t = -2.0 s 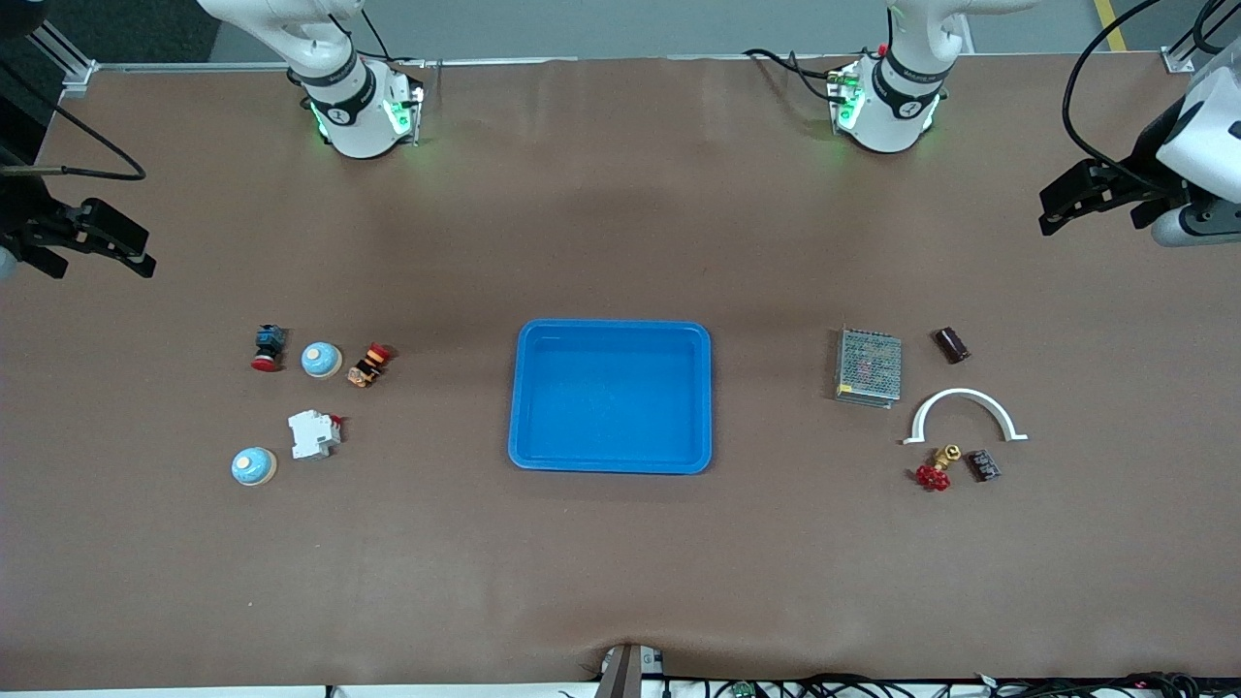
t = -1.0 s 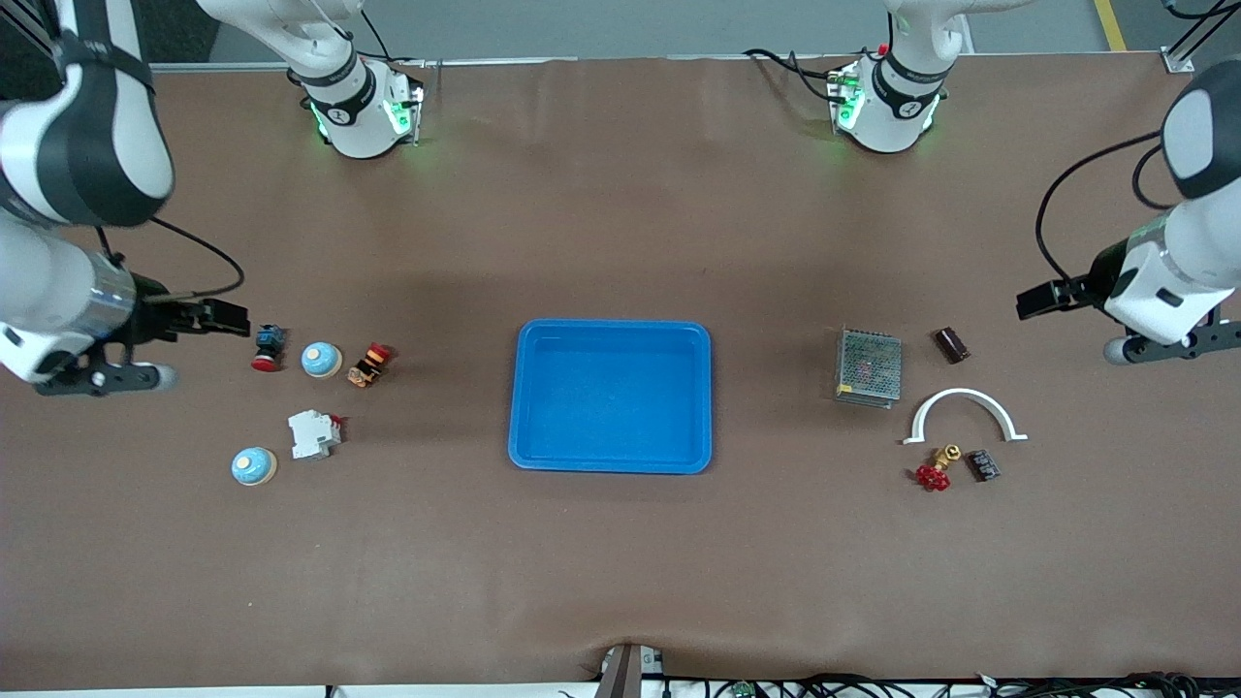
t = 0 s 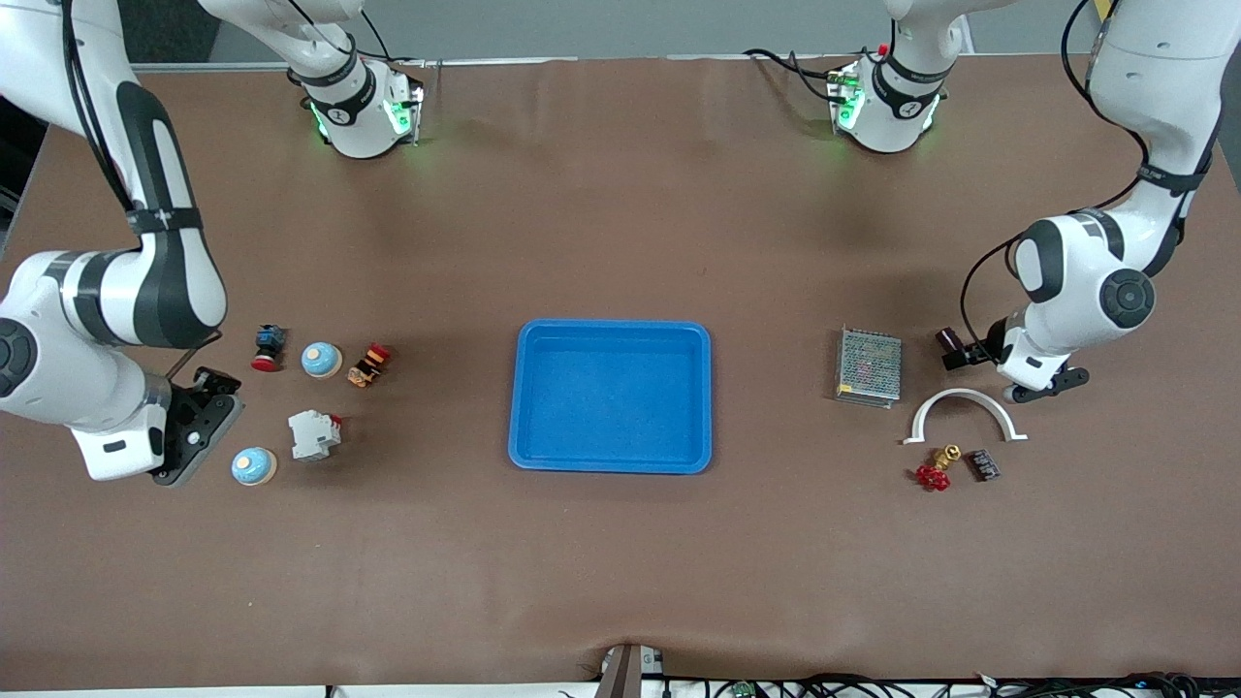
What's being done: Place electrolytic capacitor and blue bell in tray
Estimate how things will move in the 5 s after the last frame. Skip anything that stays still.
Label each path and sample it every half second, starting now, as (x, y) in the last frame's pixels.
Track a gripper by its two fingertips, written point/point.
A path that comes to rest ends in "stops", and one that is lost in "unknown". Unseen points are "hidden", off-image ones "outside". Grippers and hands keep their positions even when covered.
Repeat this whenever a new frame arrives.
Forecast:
blue bell: (254, 465) (254, 465) (254, 465) (254, 465) (254, 465) (254, 465) (254, 465) (254, 465) (254, 465) (316, 433) (378, 400)
dark brown electrolytic capacitor: (952, 345) (952, 345) (947, 343) (948, 347) (897, 354) (792, 358) (742, 360) (704, 361) (665, 363) stops
robot's left gripper: (949, 364)/(992, 350) (947, 363)/(975, 353) (945, 359)/(960, 354) (946, 364)/(963, 359) (903, 378)/(921, 372) (795, 380)/(813, 373) (696, 379)/(712, 370) (669, 374)/(684, 364) (671, 375)/(684, 364) (668, 387)/(697, 363) (682, 413)/(721, 380)
robot's right gripper: (195, 459)/(236, 407) (204, 486)/(230, 432) (216, 495)/(239, 443) (226, 492)/(247, 441) (238, 491)/(257, 440) (240, 491)/(259, 442) (245, 490)/(265, 441) (251, 484)/(264, 450) (249, 488)/(263, 453) (242, 477)/(261, 439) (326, 413)/(358, 382)

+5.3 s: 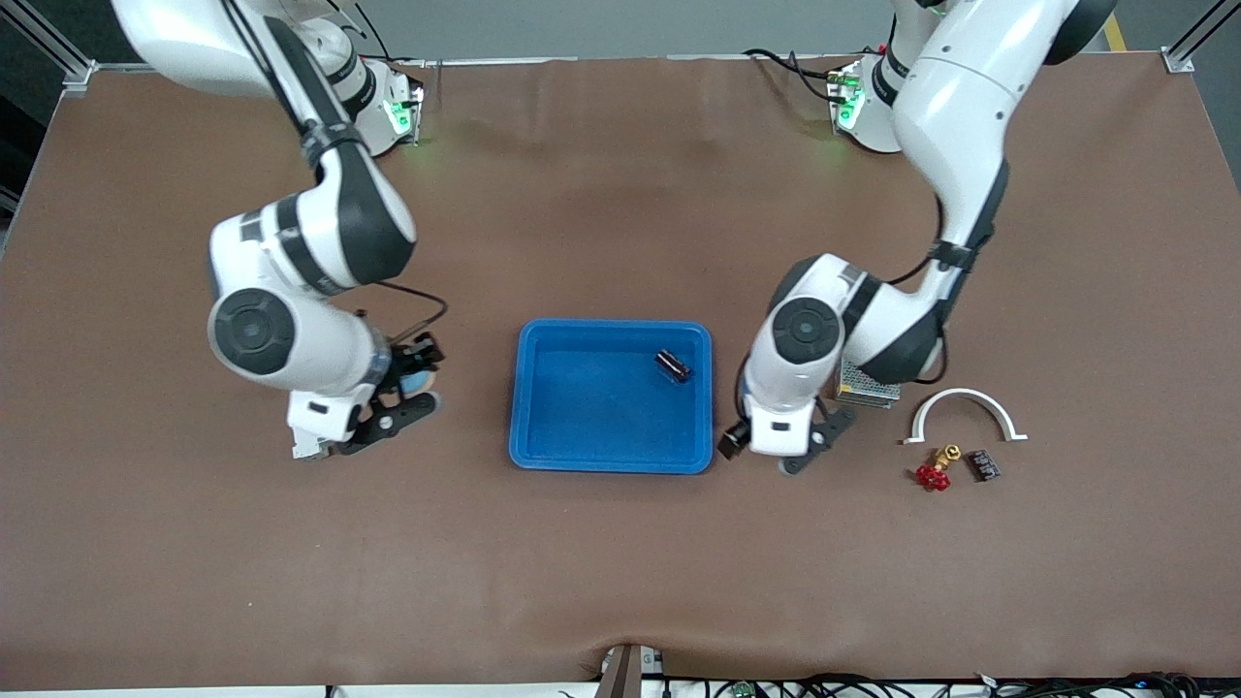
blue bell: (413, 382) (493, 371) (537, 368) (562, 363) hidden hidden hidden (570, 364) stops
black electrolytic capacitor: (983, 465) hidden (983, 465) (983, 465) (983, 465) (983, 465) (983, 465) (981, 471) (985, 483) (968, 491) (867, 471)
robot's left gripper: (731, 446)/(771, 411) (849, 487)/(893, 454) (964, 496)/(1014, 469) (998, 483)/(1045, 456) (971, 467)/(1014, 443) (963, 463)/(1001, 442) (969, 460)/(986, 451) (973, 467)/(989, 458) (974, 481)/(992, 472) (949, 486)/(967, 477) (859, 472)/(875, 460)
robot's right gripper: (389, 387)/(427, 366) (483, 362)/(524, 353) (517, 369)/(554, 363) (549, 361)/(584, 356) (550, 371)/(584, 366) (555, 370)/(589, 365) (549, 370)/(592, 364) (542, 358)/(593, 350) (475, 331)/(531, 314) (361, 327)/(419, 296) (282, 361)/(332, 322)

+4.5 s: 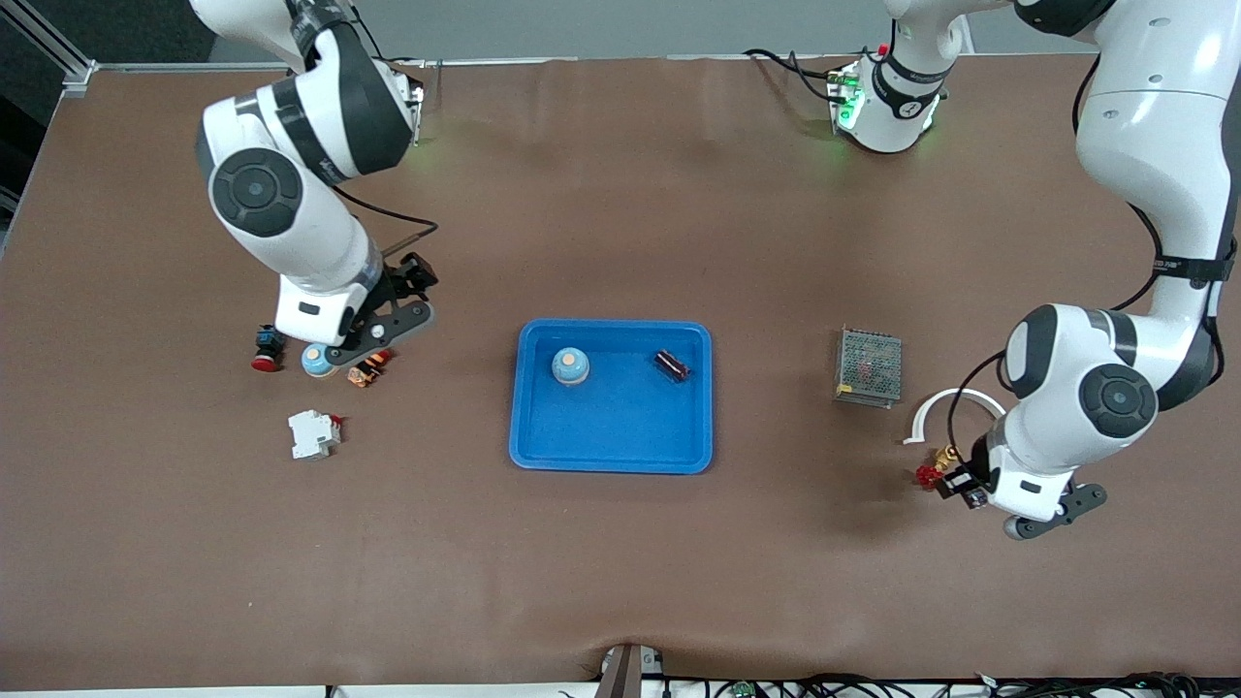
black electrolytic capacitor: (968, 491) (867, 471) (759, 434) (700, 408) (677, 403) hidden hidden hidden (679, 413) stops
robot's left gripper: (949, 486)/(967, 477) (859, 472)/(875, 460) (756, 435)/(769, 421) (704, 407)/(716, 392) (678, 403)/(690, 388) (660, 410)/(671, 395) (661, 414)/(671, 399) (653, 435)/(680, 398) (721, 454)/(762, 418) (833, 470)/(885, 435) (979, 458)/(1040, 426)
robot's right gripper: (361, 327)/(419, 296) (282, 361)/(332, 322) (272, 379)/(317, 341) (273, 385)/(314, 347) (289, 379)/(328, 342) (292, 379)/(328, 343) (297, 378)/(333, 343) (300, 378)/(335, 343) (306, 375)/(331, 350) (307, 376)/(332, 351) (287, 379)/(313, 351)

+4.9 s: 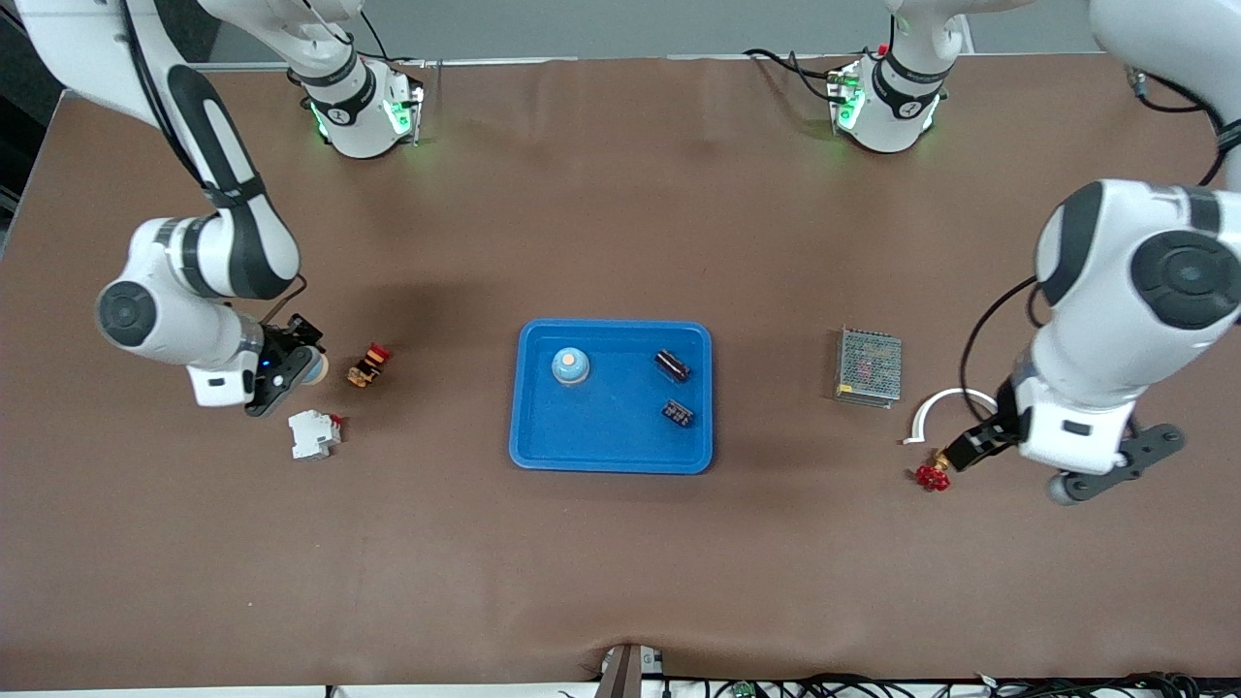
blue bell: (308, 364) (345, 370) (422, 386) (498, 401) hidden hidden hidden hidden hidden (568, 409) (568, 409)
robot's left gripper: (961, 463)/(1021, 430) (1057, 444)/(1126, 414) (1057, 407)/(1127, 380) (1077, 374)/(1147, 349) (1088, 343)/(1160, 323) (1091, 334)/(1164, 314) (1086, 324)/(1160, 304) (1087, 318)/(1160, 297) (1093, 317)/(1168, 296) (1076, 312)/(1153, 293) (1067, 283)/(1144, 269)
robot's right gripper: (292, 378)/(317, 350) (326, 378)/(361, 353) (446, 376)/(486, 360) (502, 406)/(539, 393) (524, 416)/(560, 404) (547, 412)/(581, 400) (552, 414)/(585, 401) (551, 415)/(586, 402) (544, 419)/(591, 402) (533, 394)/(584, 375) (495, 334)/(553, 314)

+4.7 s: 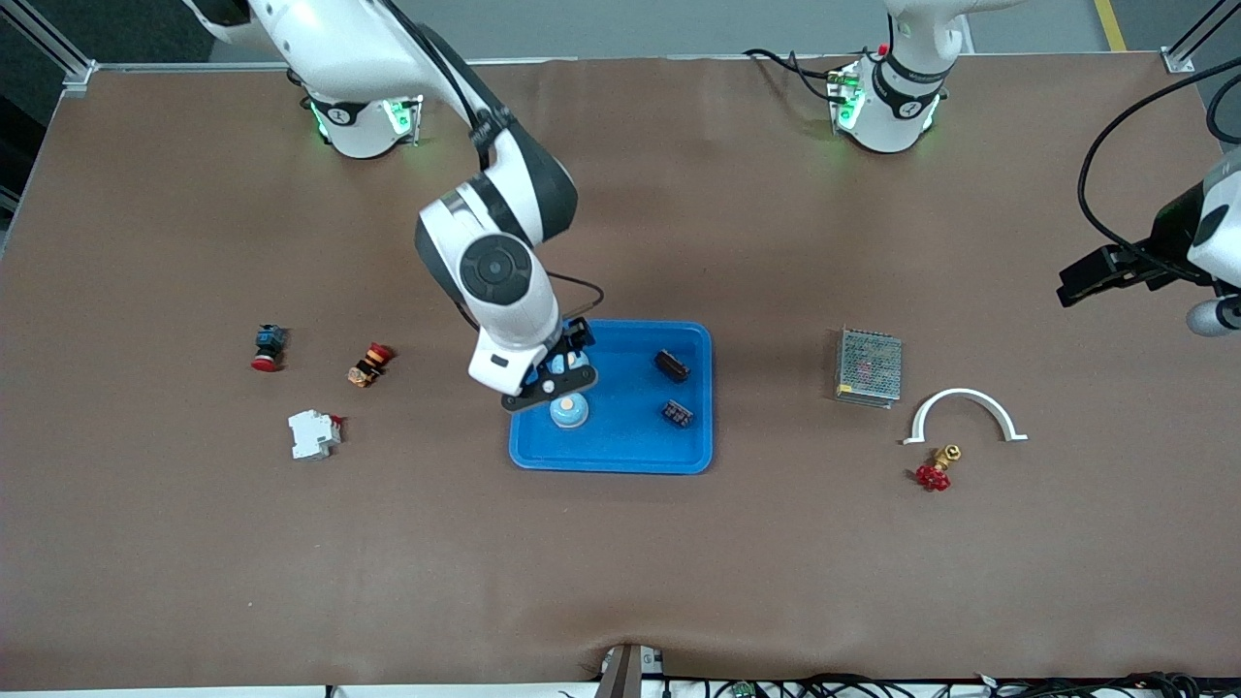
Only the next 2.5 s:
robot's left gripper: (1063, 300)/(1142, 284) (1067, 279)/(1145, 265) (1055, 279)/(1133, 267) (1044, 274)/(1123, 263) (1042, 261)/(1123, 251) (1041, 256)/(1123, 250)
robot's right gripper: (519, 370)/(573, 350) (466, 298)/(529, 277) (298, 199)/(374, 187) (145, 185)/(220, 176) (86, 225)/(166, 222) (69, 264)/(152, 263)

